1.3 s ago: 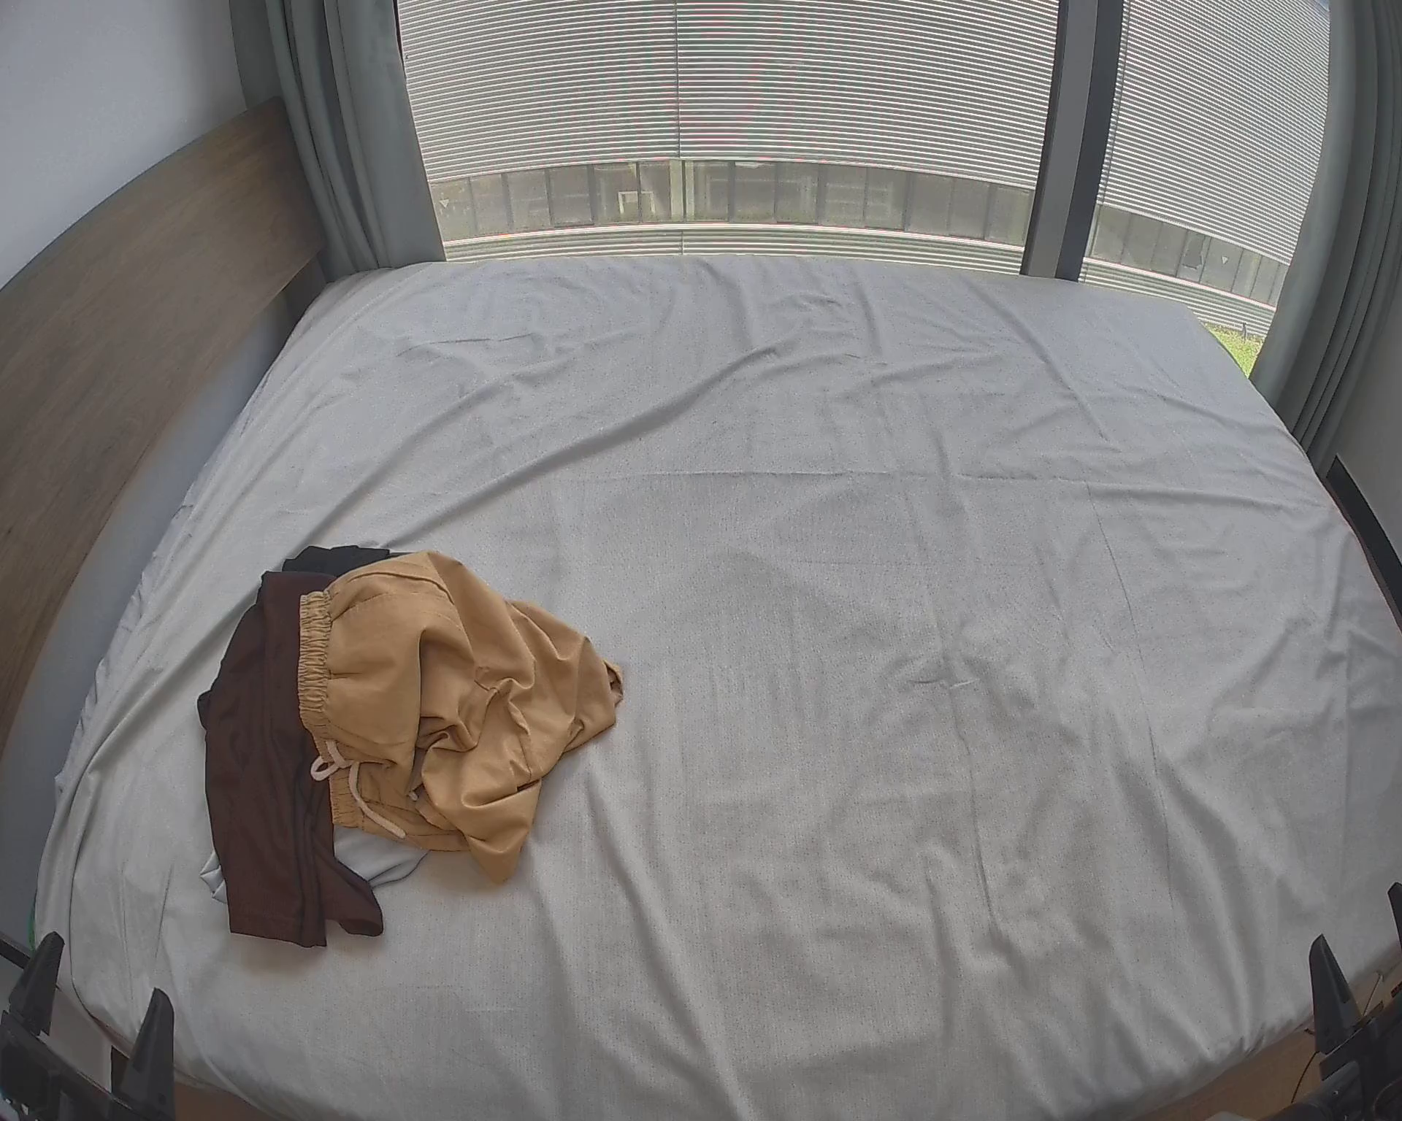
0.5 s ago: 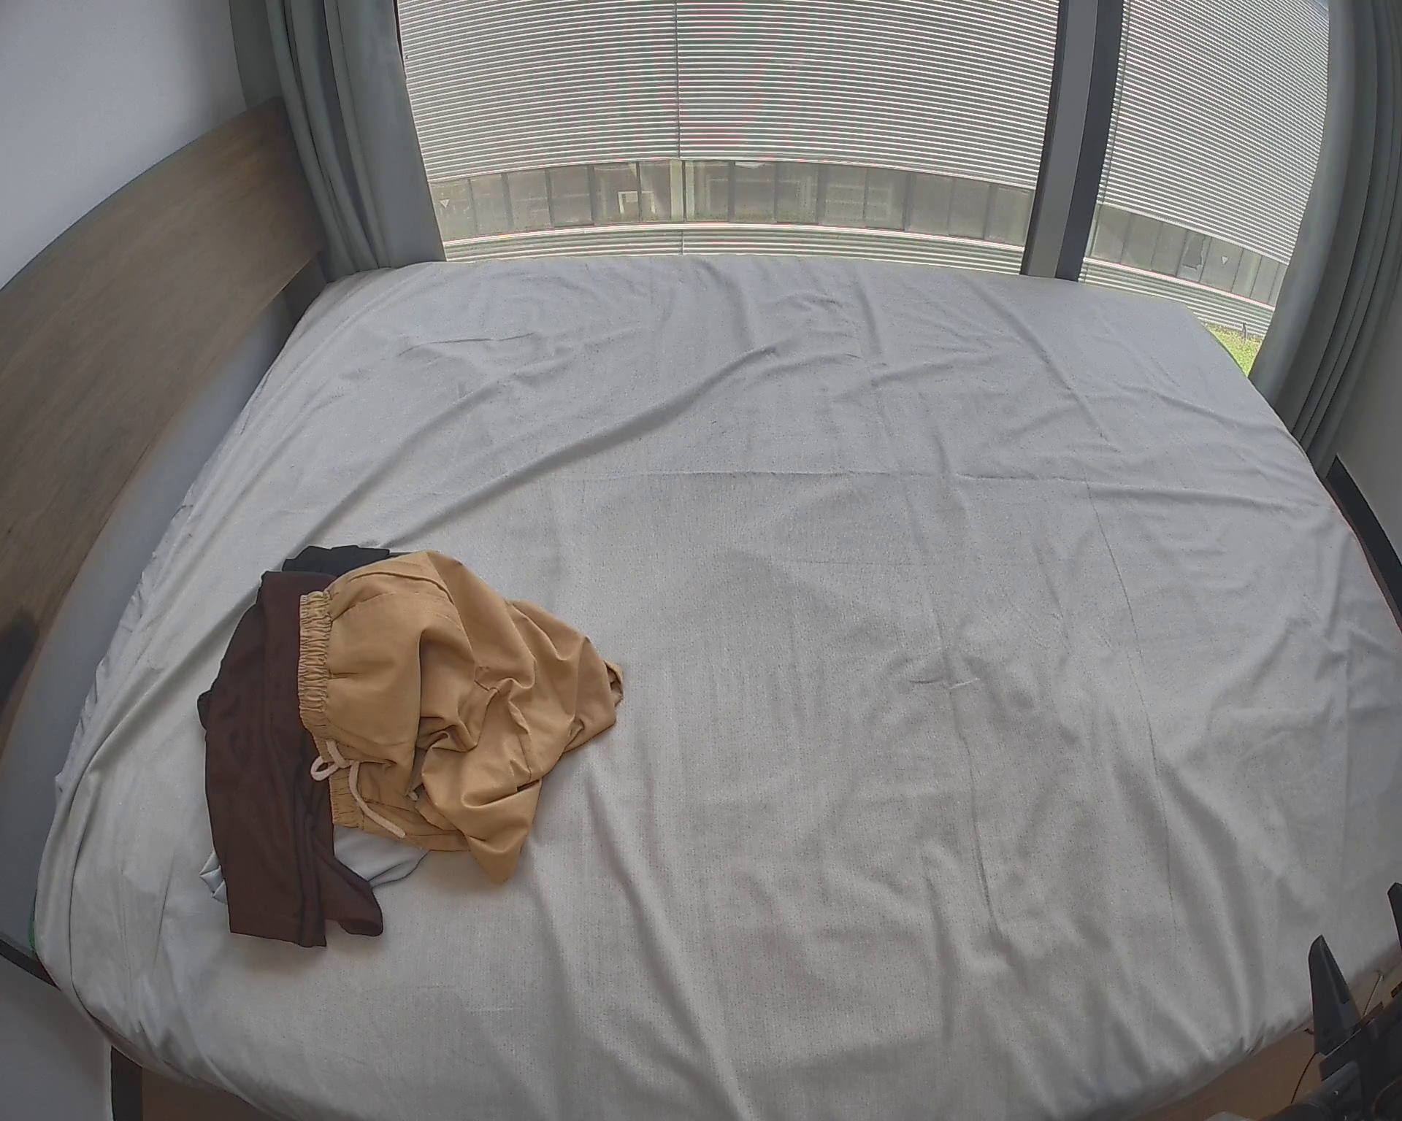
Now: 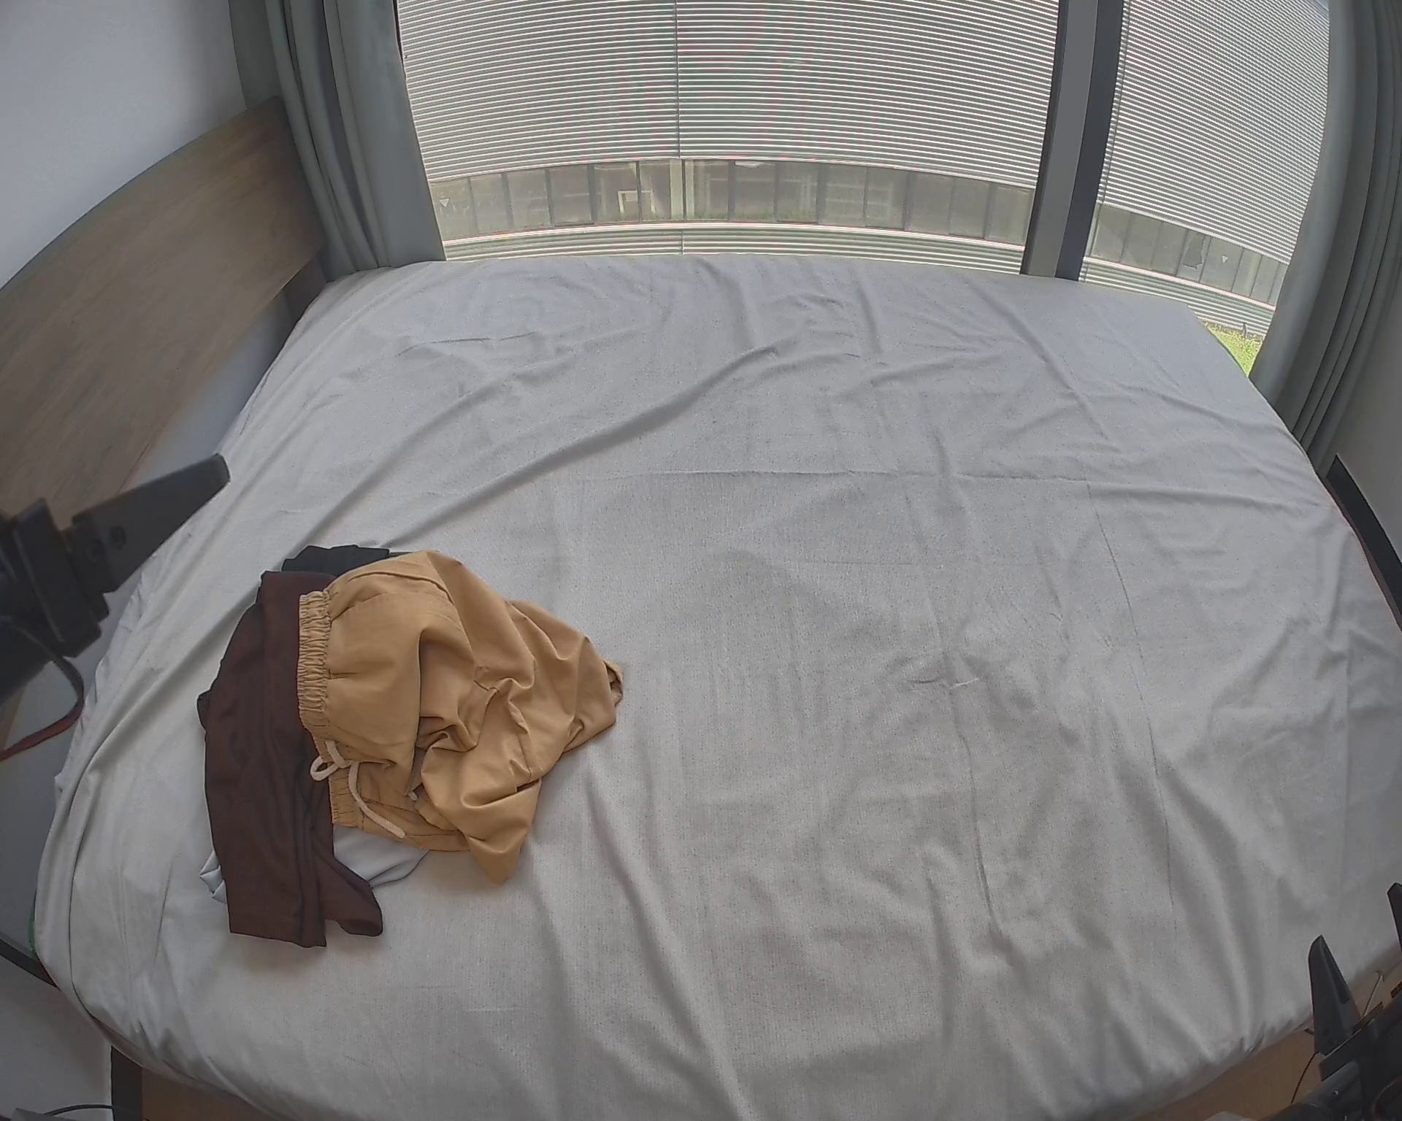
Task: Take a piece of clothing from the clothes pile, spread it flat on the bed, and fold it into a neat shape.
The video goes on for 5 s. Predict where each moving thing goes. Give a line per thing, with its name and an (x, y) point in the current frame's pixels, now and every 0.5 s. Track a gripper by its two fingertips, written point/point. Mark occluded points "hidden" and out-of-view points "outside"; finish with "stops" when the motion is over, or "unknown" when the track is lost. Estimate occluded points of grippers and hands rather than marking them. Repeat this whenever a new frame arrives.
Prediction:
tan drawstring shorts: (449, 707) (449, 707) (449, 707) (449, 707) (449, 707) (449, 707) (450, 707) (451, 707) (455, 707) (454, 700) (465, 679)
robot's left gripper: (138, 499)/(214, 463) (194, 539)/(269, 504) (223, 567)/(292, 523) (243, 603)/(302, 558) (261, 623)/(313, 573) (282, 641)/(330, 587) (301, 622)/(342, 563) (332, 627)/(372, 567) (350, 612)/(369, 585) (359, 573)/(360, 570) (392, 500)/(394, 496)

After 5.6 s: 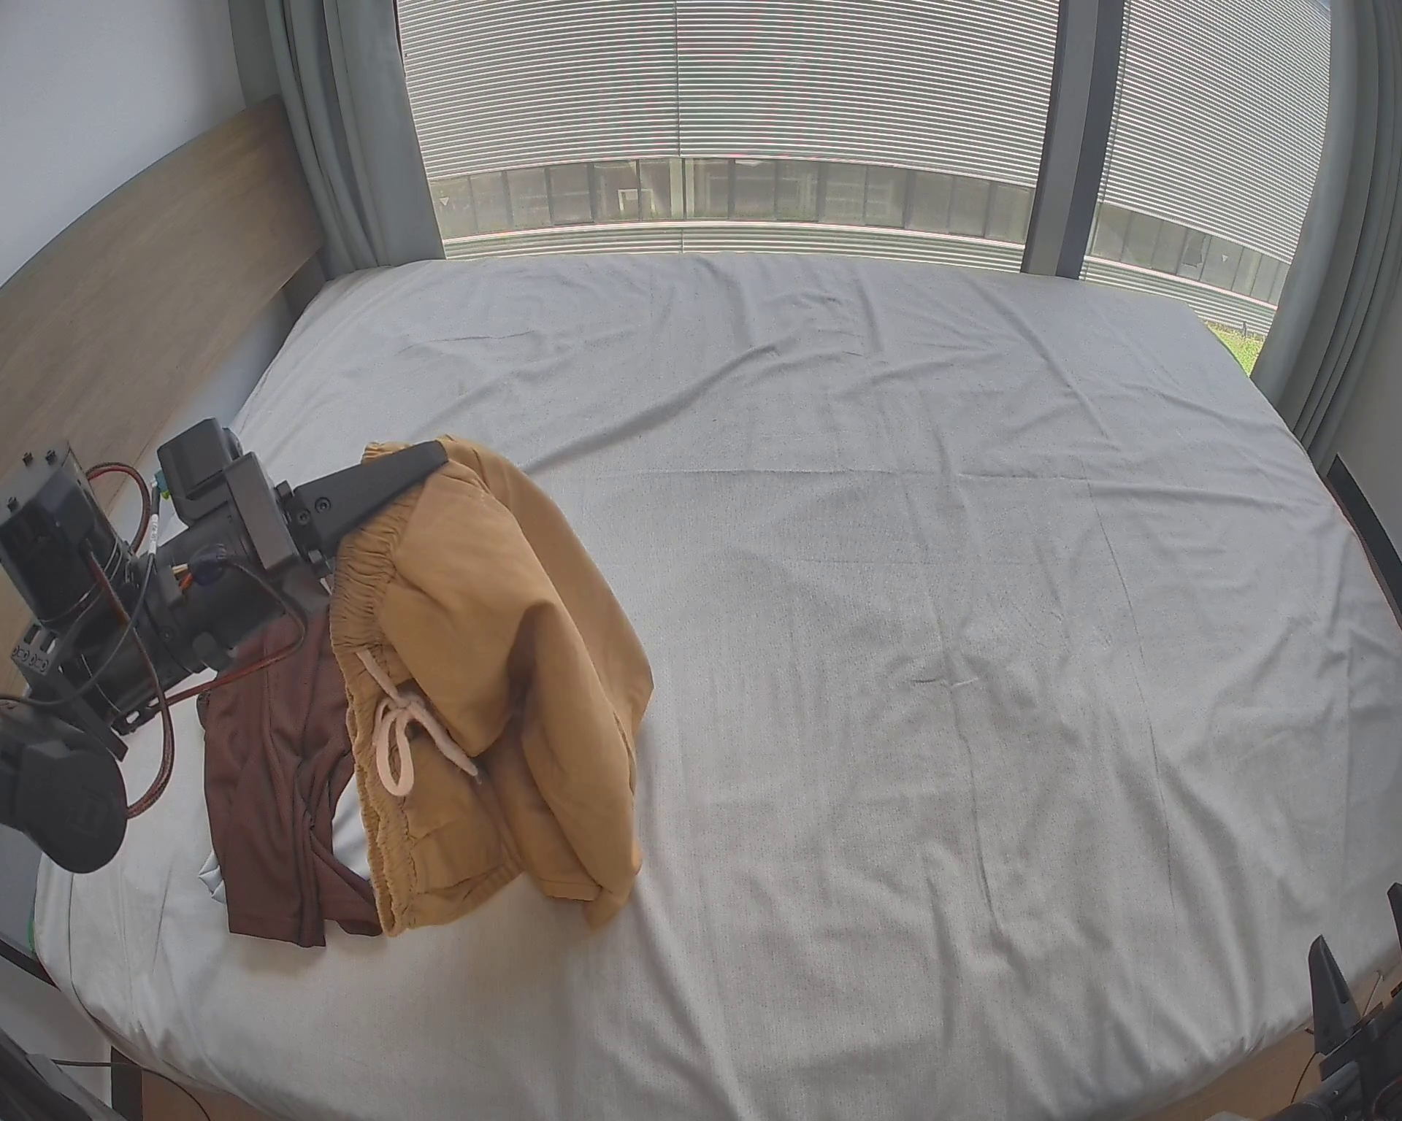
tan drawstring shorts: (484, 679) (537, 692) (594, 624) (625, 583) (654, 564) (666, 582) (662, 602) (663, 617) stops
robot's left gripper: (434, 454)/(435, 449) (531, 449)/(532, 446) (562, 293)/(563, 289) (603, 226)/(605, 221) (647, 165)/(649, 159) (633, 213)/(635, 208) (628, 261)/(631, 257) (637, 317)/(641, 315) (630, 329)/(634, 327) (629, 330)/(633, 328) (625, 319)/(629, 317)
robot's right gripper: (1325, 932)/(1396, 883) (1325, 932)/(1396, 883) (1324, 932)/(1396, 883) (1324, 932)/(1396, 883) (1325, 932)/(1396, 883) (1325, 932)/(1396, 883) (1325, 932)/(1396, 883) (1326, 931)/(1396, 883) (1326, 930)/(1397, 882) outside (1348, 569)/(1354, 569)

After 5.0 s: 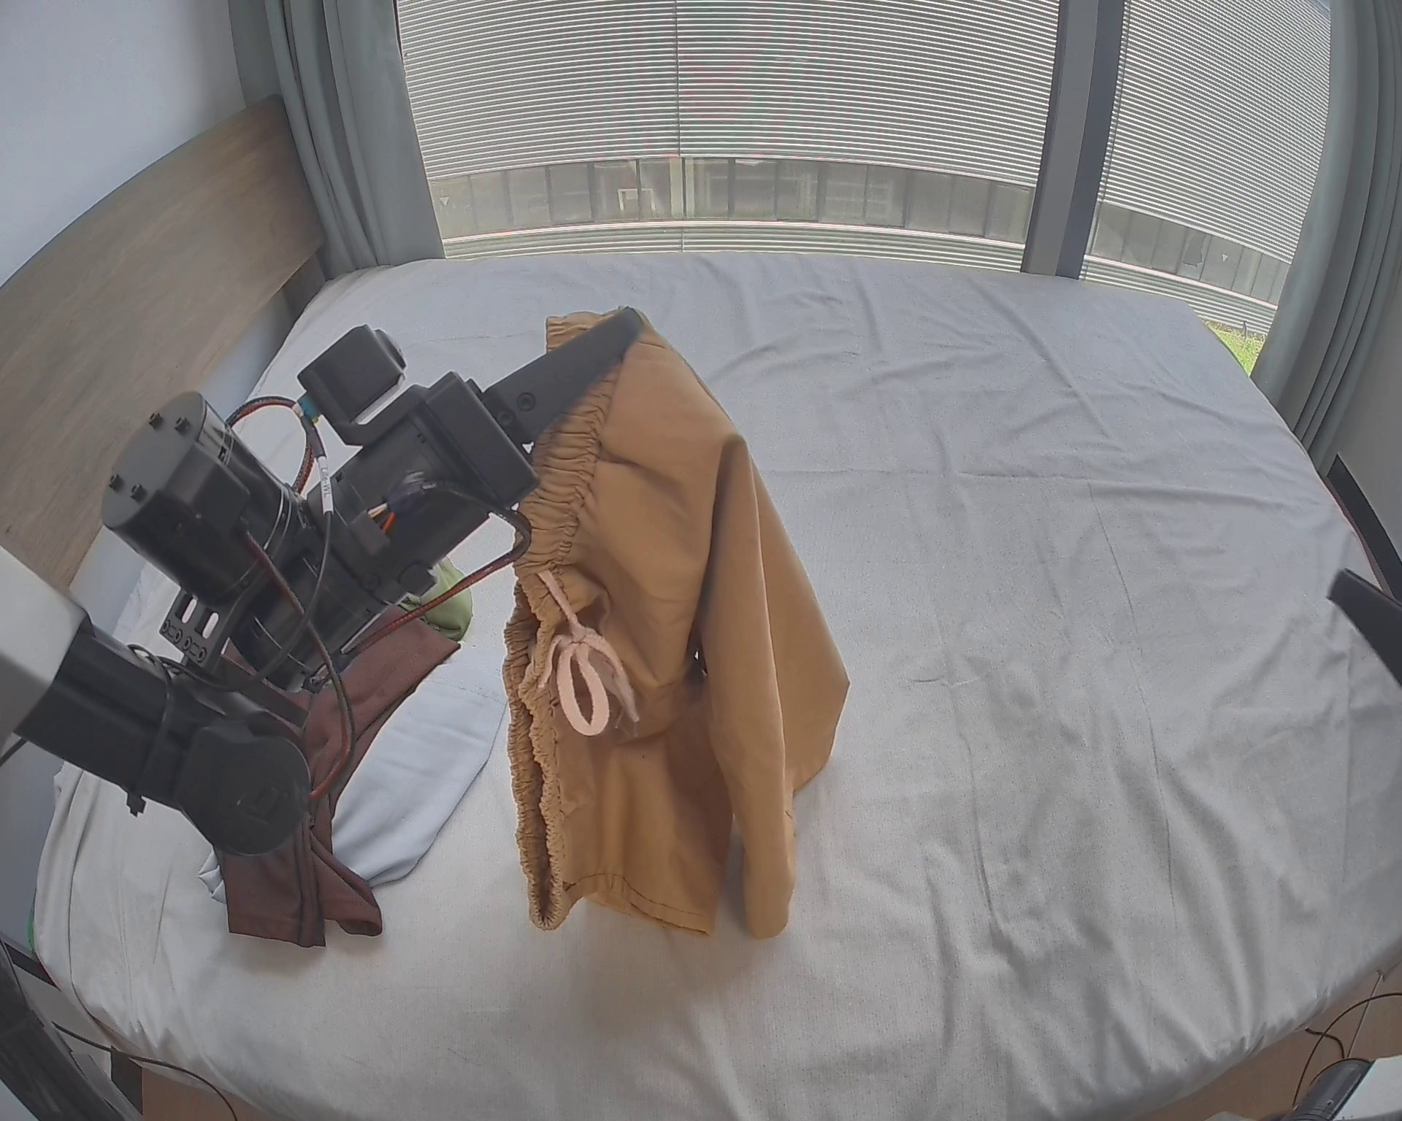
tan drawstring shorts: (664, 626) (652, 643) (640, 660) (637, 667) (636, 673) (632, 674) (629, 674) (629, 673) (636, 677) (652, 694) (673, 725)
robot's left gripper: (625, 319)/(629, 317) (628, 323)/(632, 321) (580, 352)/(583, 351) (570, 359)/(573, 358) (573, 381)/(577, 380) (563, 384)/(567, 383) (557, 379)/(561, 378) (557, 379)/(561, 378) (556, 384)/(559, 382) (542, 437)/(546, 435) (540, 542)/(544, 541)
robot's right gripper: (1348, 569)/(1354, 569) (1117, 565)/(1161, 579) (989, 610)/(1043, 641) (886, 712)/(949, 735) (832, 796)/(897, 818) (783, 831)/(847, 855) (763, 822)/(828, 847) (765, 811)/(804, 827) (811, 813)/(814, 815) (910, 727)/(913, 729) (962, 694)/(965, 696)

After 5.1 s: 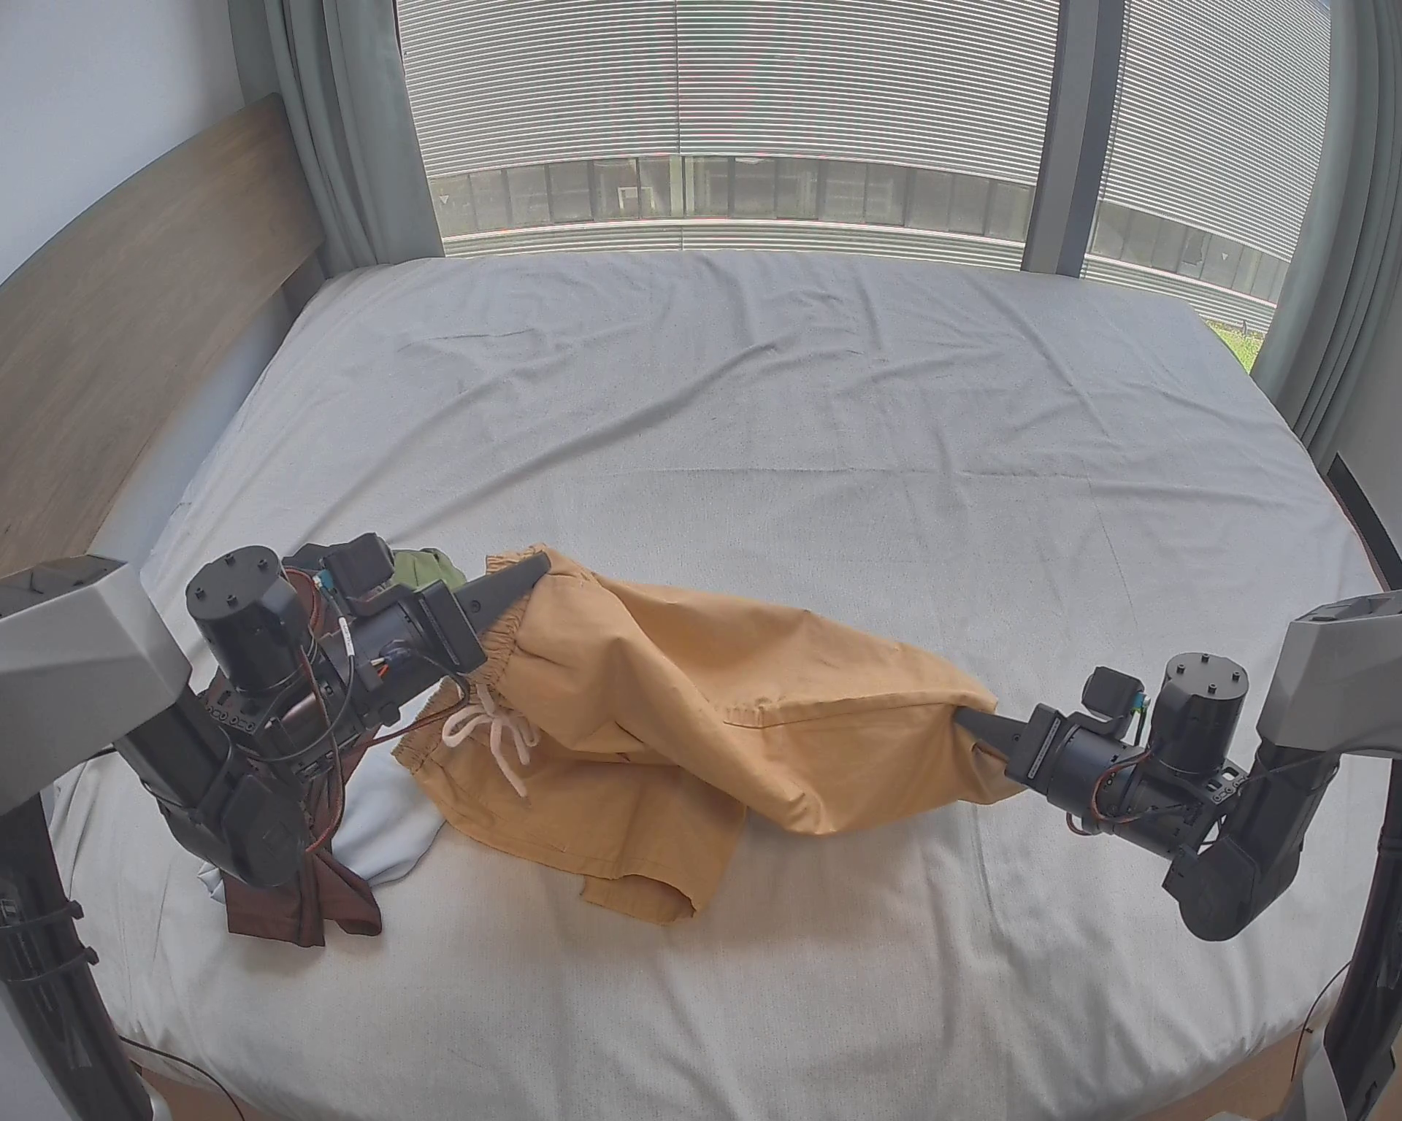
robot's right gripper: (961, 706)/(963, 707) (937, 782)/(944, 785) (915, 769)/(968, 789) (910, 789)/(964, 808) (874, 814)/(931, 830) (891, 768)/(945, 785) (883, 773)/(937, 789) (853, 781)/(908, 794) (855, 768)/(908, 781) (886, 768)/(888, 769) (923, 687)/(925, 688)

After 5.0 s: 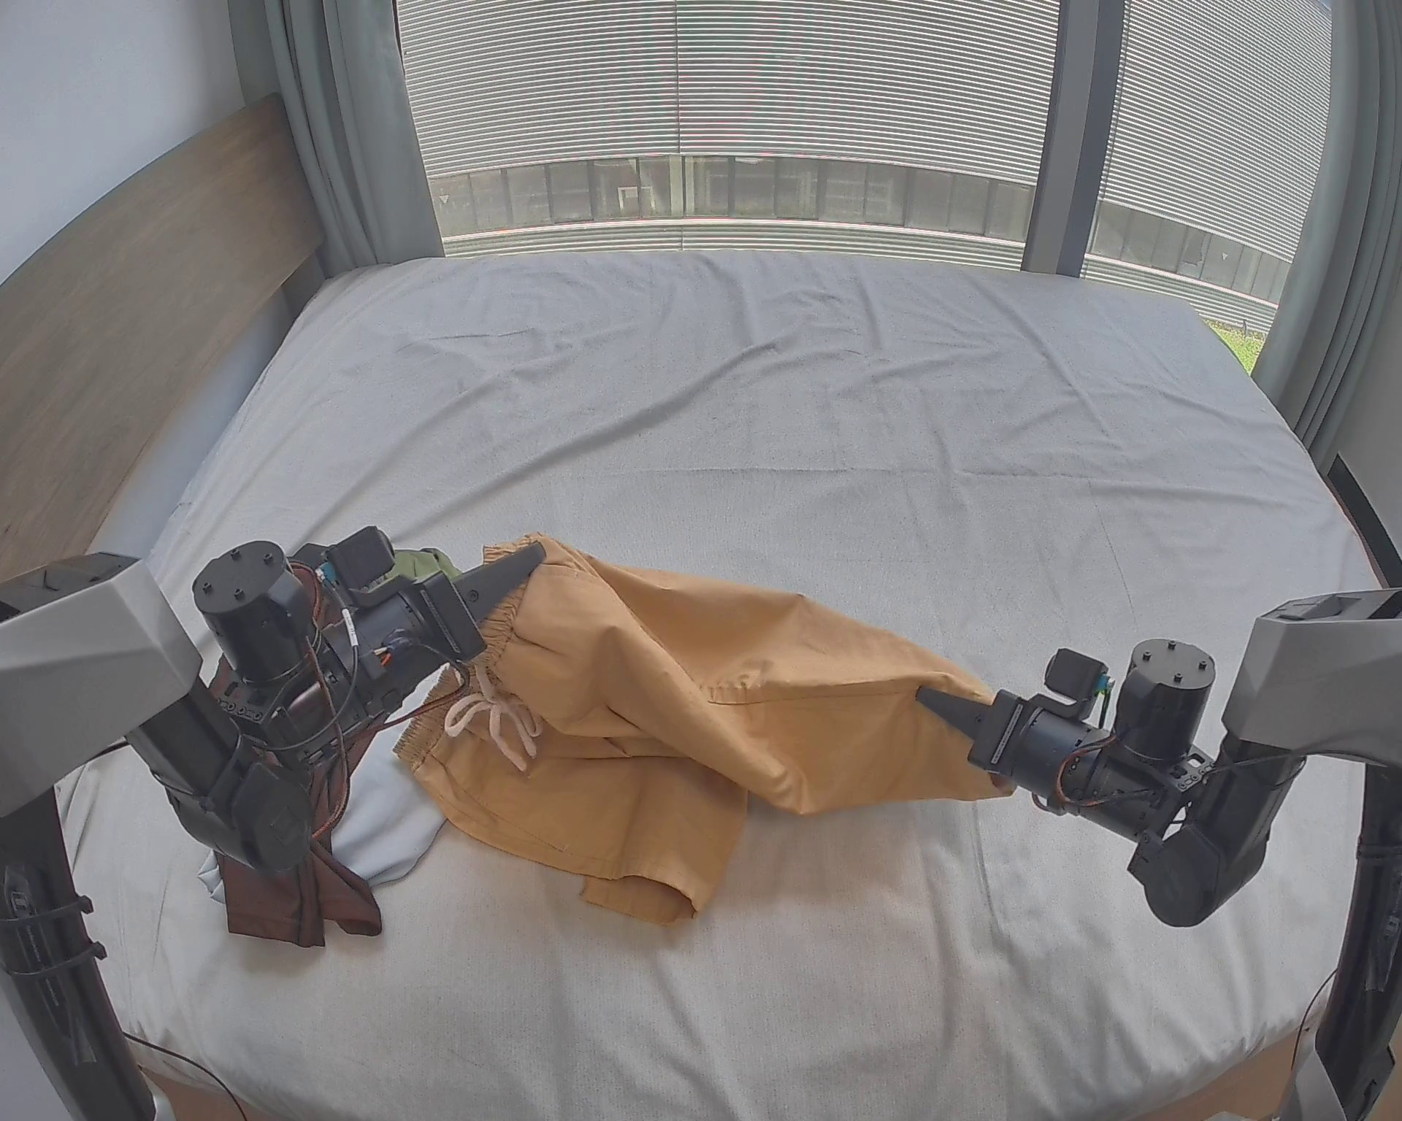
tan drawstring shorts: (673, 720) (679, 709) (665, 721) (659, 724) (665, 720) (692, 706) (711, 696) (721, 689) (732, 682) (742, 672) (747, 666)
robot's left gripper: (534, 551)/(537, 550) (529, 513)/(532, 512) (534, 512)/(538, 511) (537, 515)/(541, 514) (538, 514)/(541, 514) (537, 522)/(541, 522) (523, 523)/(527, 523) (522, 526)/(525, 525) (515, 522)/(518, 522) (512, 517)/(516, 516) (496, 497)/(500, 496)
robot's right gripper: (923, 687)/(925, 688) (941, 656)/(943, 657) (884, 711)/(933, 725) (880, 745)/(912, 753) (912, 727)/(915, 728) (988, 618)/(990, 619) (1033, 559)/(1034, 560) (1065, 528)/(1066, 529) (1084, 511)/(1085, 512) (1108, 494)/(1110, 496) (1119, 495)/(1120, 496)

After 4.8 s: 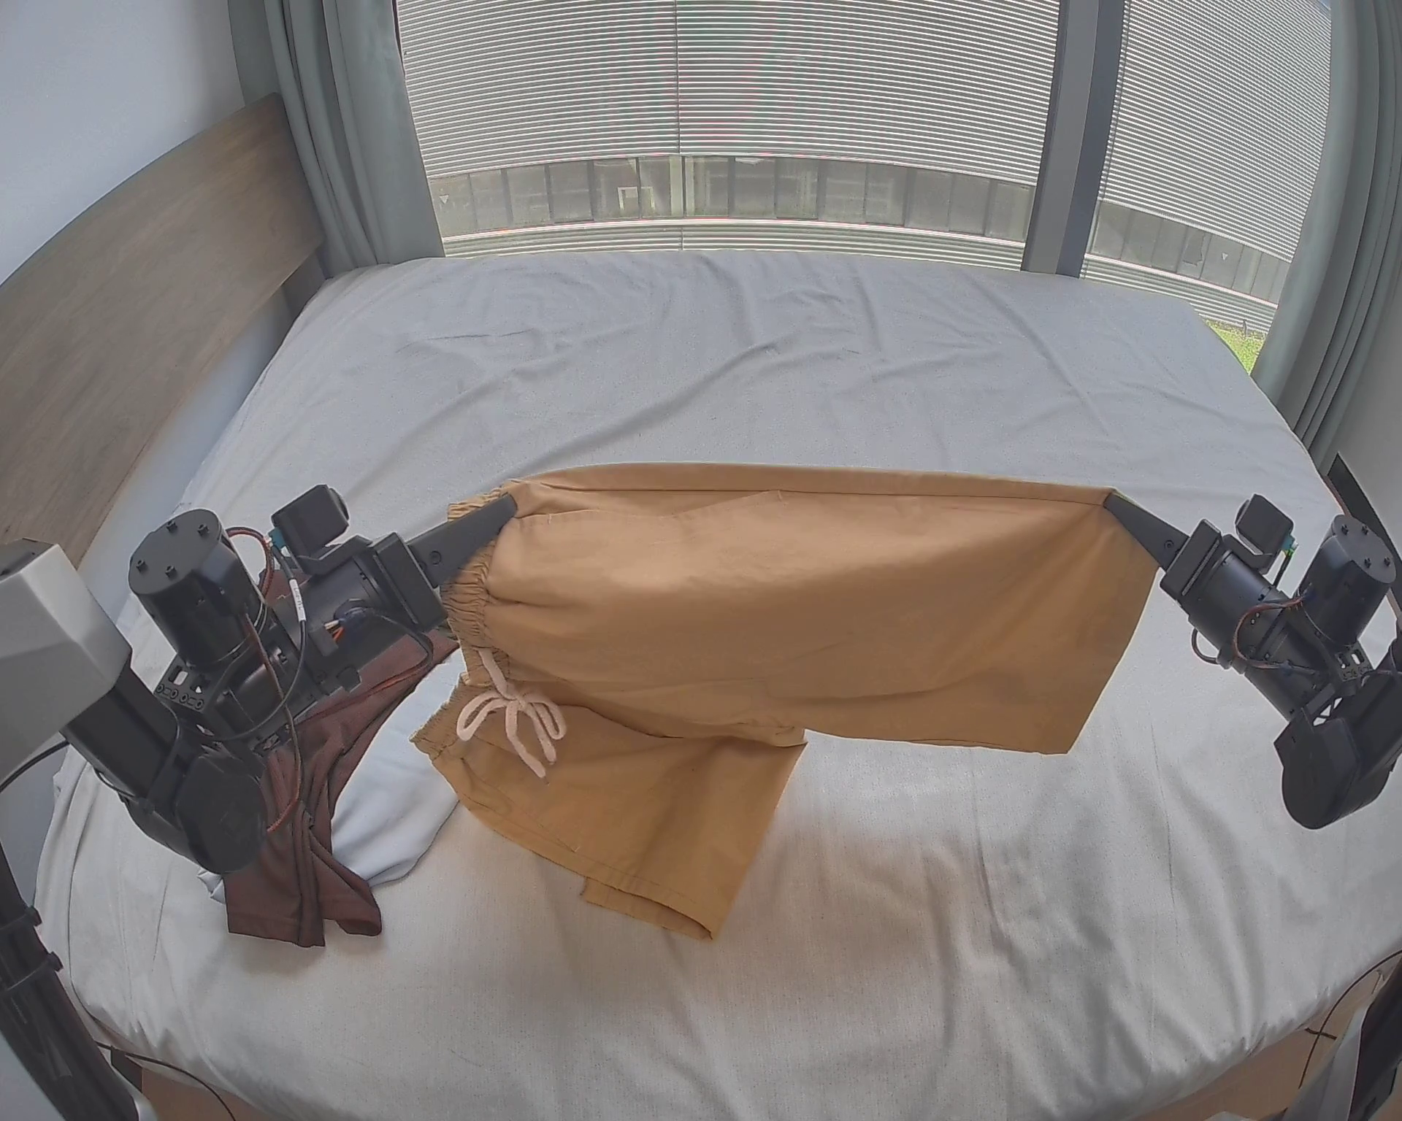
tan drawstring shorts: (747, 666) (747, 666) (736, 665) (725, 664) (717, 665) (711, 670) (703, 682) stops
robot's left gripper: (502, 502)/(505, 502) (498, 495)/(501, 494) (491, 493)/(494, 492) (484, 480)/(487, 478) (501, 490)/(504, 489) (510, 488)/(513, 487) (491, 515)/(543, 494) (464, 514)/(522, 487) (447, 611)/(500, 604) (443, 624)/(500, 629) (444, 626)/(501, 631)
robot's right gripper: (1116, 494)/(1118, 496) (1114, 503)/(1116, 504) (1096, 490)/(1097, 492) (1058, 488)/(1060, 489) (1025, 500)/(1027, 501) (1004, 513)/(1005, 515) (991, 507)/(1019, 523) (971, 558)/(1016, 574) (845, 675)/(902, 677) (784, 779)/(846, 774) (753, 801)/(814, 797)

